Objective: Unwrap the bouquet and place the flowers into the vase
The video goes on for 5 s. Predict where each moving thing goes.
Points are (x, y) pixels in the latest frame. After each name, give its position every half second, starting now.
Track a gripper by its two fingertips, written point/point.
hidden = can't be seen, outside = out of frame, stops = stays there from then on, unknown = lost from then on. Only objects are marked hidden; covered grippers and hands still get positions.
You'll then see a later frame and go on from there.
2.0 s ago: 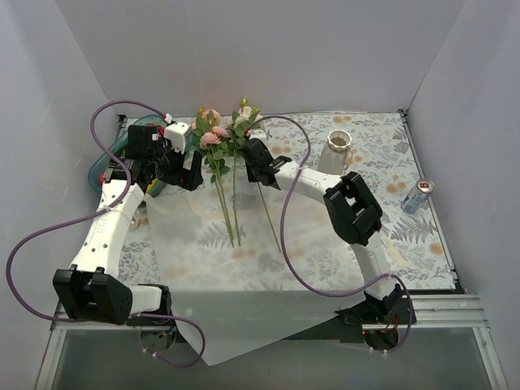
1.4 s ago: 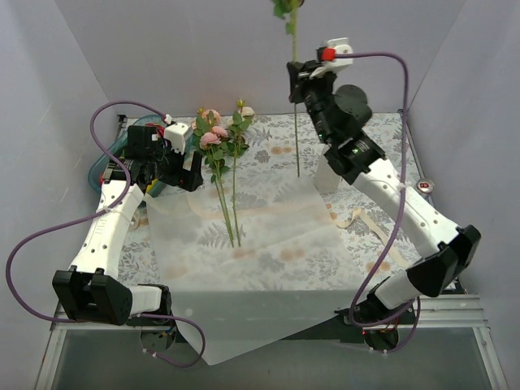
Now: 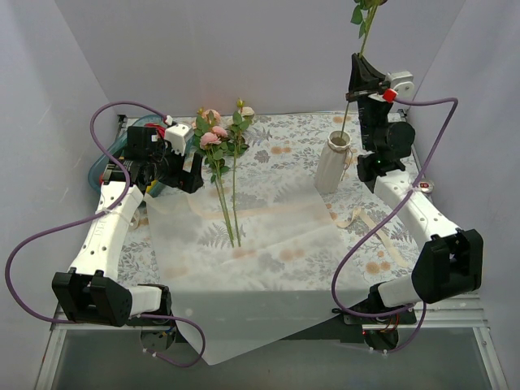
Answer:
white rose stem: (366, 28) (364, 47) (362, 66) (358, 82) (346, 84) stops
white rose stem: (238, 163) (238, 163) (238, 163) (238, 163) (238, 163) (238, 163) (238, 163) (234, 164) (244, 122) (288, 40) (345, 10)
robot's right gripper: (358, 53)/(358, 53) (337, 94)/(357, 91) (325, 114)/(351, 109) (235, 130)/(253, 122) (228, 174)/(243, 166) (227, 177)/(242, 170) (230, 179)/(240, 175) (235, 178)/(236, 178) (248, 149)/(248, 149) (278, 72)/(278, 72) (353, 48)/(353, 48)

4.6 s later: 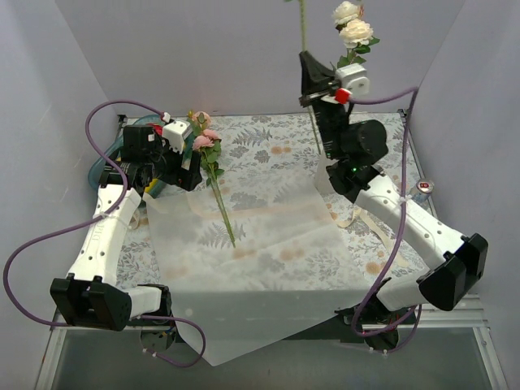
white rose stem: (302, 16) (360, 8) (351, 28) (345, 51) (340, 74) (329, 84) stops
pink rose stem with two blooms: (214, 179) (214, 179) (214, 179) (214, 179) (214, 179) (214, 179) (214, 179) (214, 179) (215, 175) (223, 165) (270, 119)
robot's left gripper: (175, 166)/(201, 178) (177, 165)/(202, 177) (179, 166)/(204, 178) (180, 166)/(205, 177) (180, 166)/(205, 177) (179, 164)/(204, 176) (152, 152)/(181, 156) (143, 151)/(171, 152) (145, 153)/(173, 155) stops
robot's right gripper: (305, 51)/(305, 51) (357, 47)/(357, 47) (346, 62)/(346, 62) (339, 80)/(339, 80) (358, 89)/(370, 88) (297, 112)/(315, 103) (217, 164)/(225, 155) (216, 199)/(225, 190) (215, 189)/(220, 184) (220, 185)/(220, 185) (229, 149)/(229, 149)

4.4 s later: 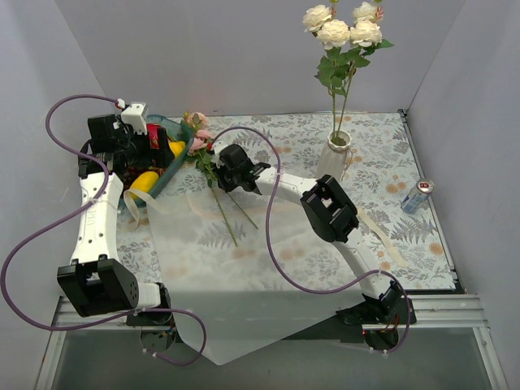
pink rose stem with two blooms: (217, 171) (263, 125) (310, 79) (357, 33) (379, 38) (351, 52) (341, 48) (334, 43) (303, 50) (265, 61) (226, 72)
robot's left gripper: (146, 153)/(174, 155) (146, 153)/(174, 155) (149, 154)/(177, 157) (152, 154)/(178, 157) (154, 155)/(180, 159) (156, 154)/(181, 159) (155, 153)/(180, 158) (154, 146)/(180, 150) (208, 110)/(231, 119) (247, 90)/(269, 105) (245, 92)/(268, 107)
robot's right gripper: (220, 185)/(220, 185) (227, 161)/(227, 161) (260, 88)/(260, 88) (356, 56)/(356, 56) (383, 56)/(383, 56) (350, 72)/(350, 72) (348, 64)/(348, 64) (345, 59)/(345, 59) (309, 78)/(309, 78) (278, 115)/(278, 115) (264, 113)/(264, 113)

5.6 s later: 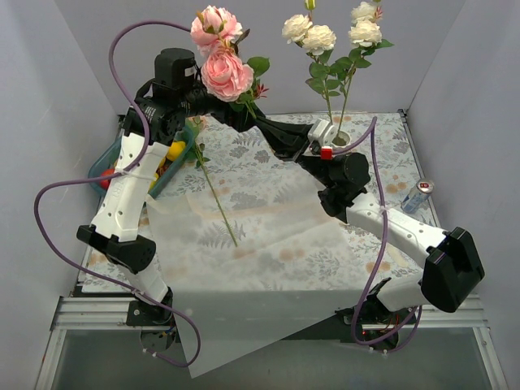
pink rose stem with two blooms: (236, 83) (237, 81) (304, 73) (296, 131) (244, 217) (219, 256) stops
robot's left gripper: (243, 101)/(267, 117) (239, 98)/(264, 114) (222, 102)/(252, 115) (190, 101)/(222, 108) (197, 114)/(227, 121) (176, 111)/(206, 116) (177, 138)/(203, 142) (179, 146)/(204, 150) stops
robot's right gripper: (256, 117)/(256, 117) (251, 114)/(251, 114) (274, 100)/(274, 100) (320, 75)/(320, 75) (309, 93)/(309, 93) (266, 200)/(268, 187) (245, 221)/(241, 210) (237, 234)/(233, 225) (240, 238)/(236, 230) (234, 235)/(230, 228) (223, 228)/(218, 220)

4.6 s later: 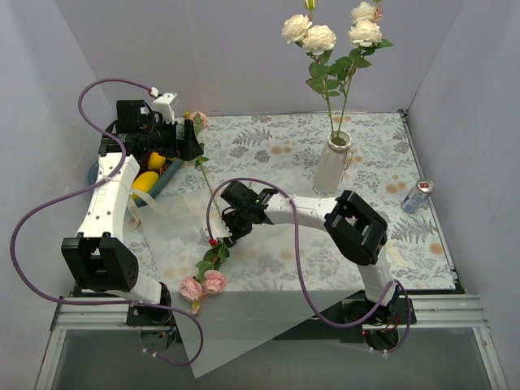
pink rose stem with two blooms: (216, 255) (216, 255) (216, 255) (215, 256) (203, 252) (201, 243) (195, 140) (267, 64) (300, 61) (331, 61) (354, 66)
robot's left gripper: (179, 146)/(203, 151) (179, 147)/(203, 152) (178, 147)/(202, 153) (178, 147)/(202, 153) (175, 149)/(199, 155) (164, 130)/(190, 136) (110, 99)/(146, 94) (112, 103)/(146, 97) (123, 108)/(156, 105) (135, 116)/(165, 115) (140, 123)/(170, 124)
robot's right gripper: (232, 235)/(227, 228) (229, 228)/(224, 220) (236, 228)/(232, 222) (234, 234)/(230, 227) (228, 237)/(228, 237) (230, 229)/(230, 229) (238, 145)/(238, 145) (293, 90)/(293, 90) (320, 96)/(320, 96) (340, 99)/(340, 99) (351, 100)/(351, 100)

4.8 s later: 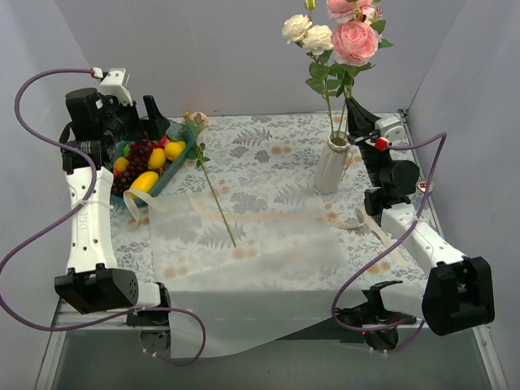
pink rose stem with two blooms: (352, 61) (357, 77) (363, 81) (358, 83) (348, 107) (343, 125) (342, 128) (339, 131) stops
peach rose stem: (207, 173) (207, 173) (207, 173) (207, 173) (207, 173) (207, 173) (207, 173) (207, 173) (208, 171) (211, 161) (220, 157)
robot's left gripper: (139, 120)/(169, 122) (142, 126)/(171, 128) (145, 127)/(173, 129) (144, 127)/(173, 130) (146, 129)/(175, 131) (147, 125)/(175, 127) (142, 120)/(171, 122) (143, 123)/(171, 126) stops
robot's right gripper: (350, 97)/(350, 97) (348, 108)/(351, 108) (353, 102)/(370, 100) (339, 102)/(348, 100) (304, 133)/(335, 121) (211, 153)/(223, 140) (210, 193)/(221, 184) (208, 192)/(219, 185) (213, 192)/(216, 190) (220, 181)/(220, 181) (236, 98)/(236, 98)

